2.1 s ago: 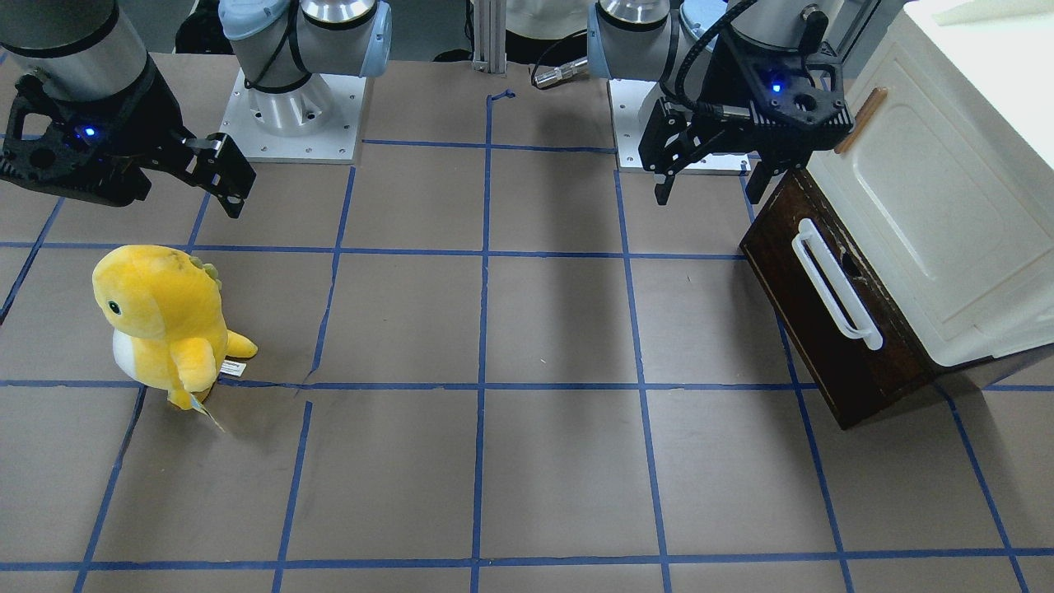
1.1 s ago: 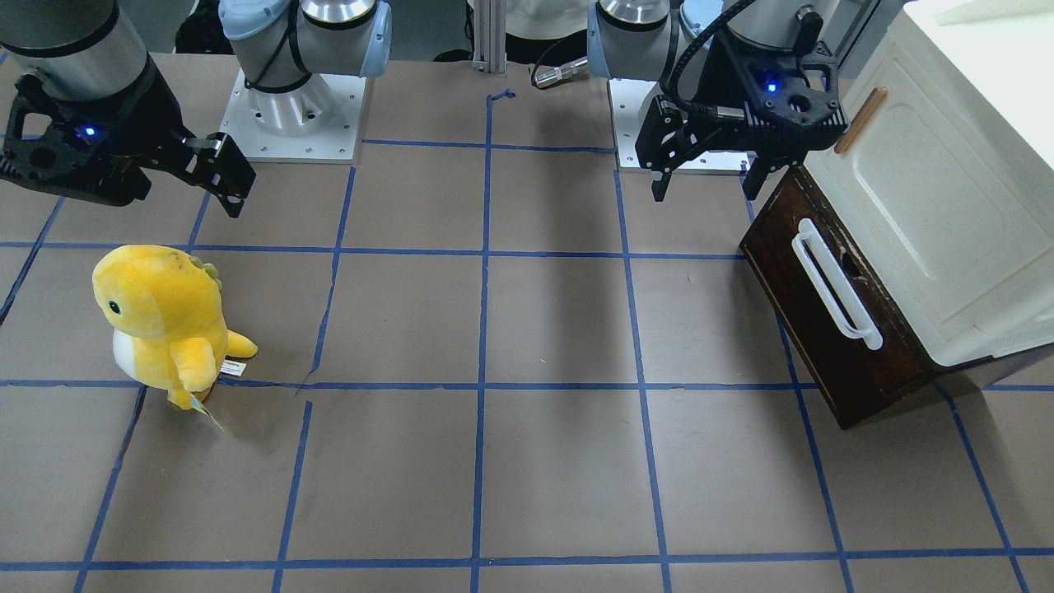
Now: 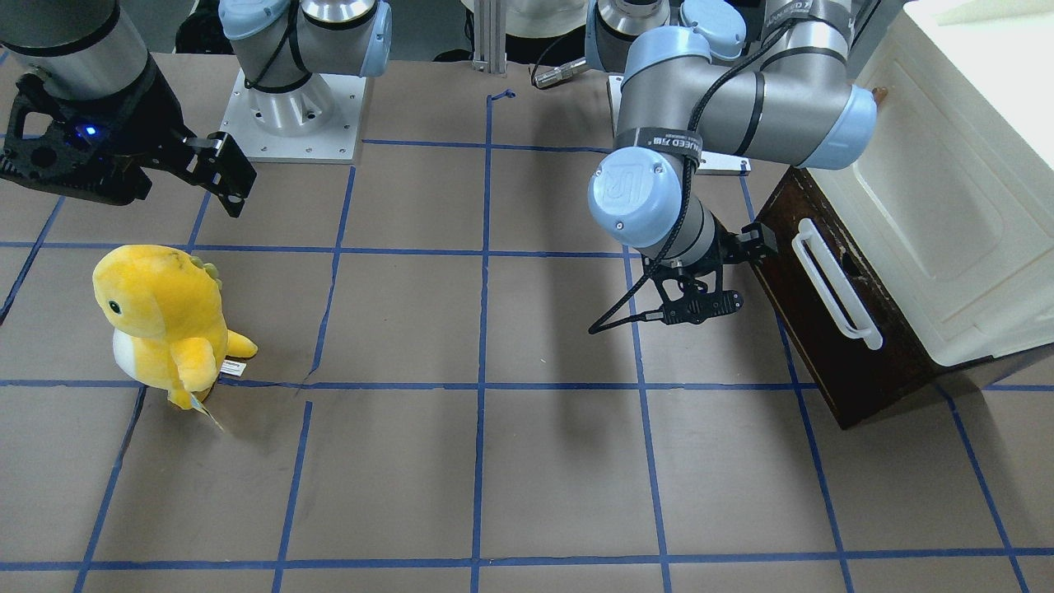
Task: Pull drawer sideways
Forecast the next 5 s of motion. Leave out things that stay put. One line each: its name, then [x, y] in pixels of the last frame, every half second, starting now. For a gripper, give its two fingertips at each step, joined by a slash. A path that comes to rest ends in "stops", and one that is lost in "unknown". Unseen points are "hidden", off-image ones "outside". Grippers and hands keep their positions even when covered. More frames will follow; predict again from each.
robot's left gripper: [754, 258]/[689, 274] [775, 256]/[713, 270] [780, 257]/[718, 270] [787, 261]/[725, 275] [804, 282]/[747, 292] [818, 286]/[765, 293] [834, 281]/[785, 285] [843, 277]/[798, 281] [837, 277]/[812, 280] stops

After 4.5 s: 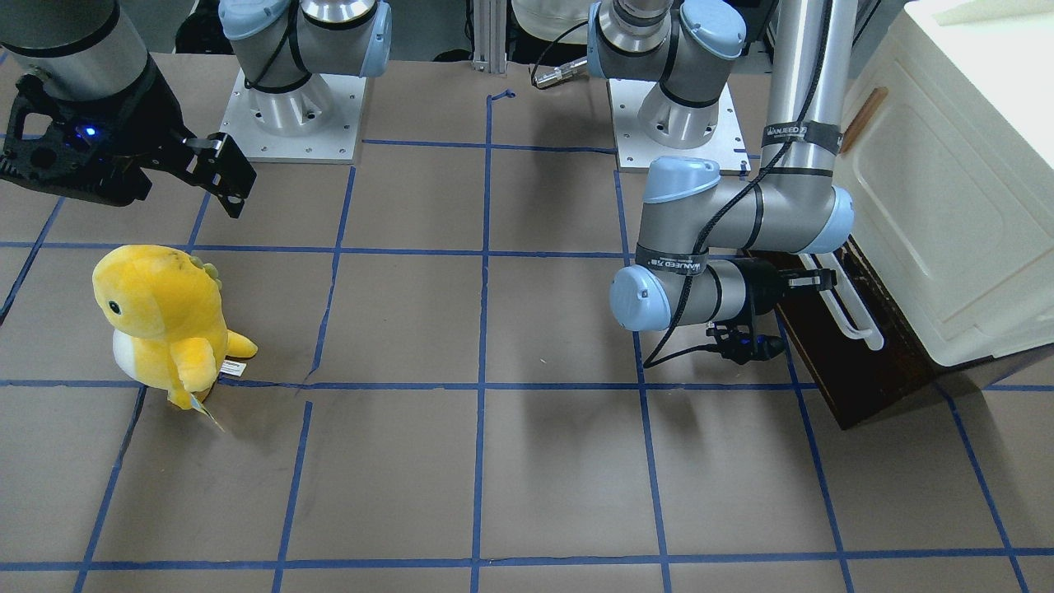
dark wooden drawer with white handle: [899, 283] [891, 285] [883, 286] [870, 289] [857, 291] [845, 294] [835, 295] [827, 296] stops
robot's left gripper: [834, 277]/[818, 279] [831, 280]/[815, 282] [815, 283]/[799, 285] [796, 285]/[781, 286] [778, 285]/[764, 288] [769, 286]/[756, 289] [749, 287]/[736, 289] [747, 283]/[731, 287] [741, 252]/[681, 273] [714, 199]/[638, 212] [732, 163]/[650, 165]

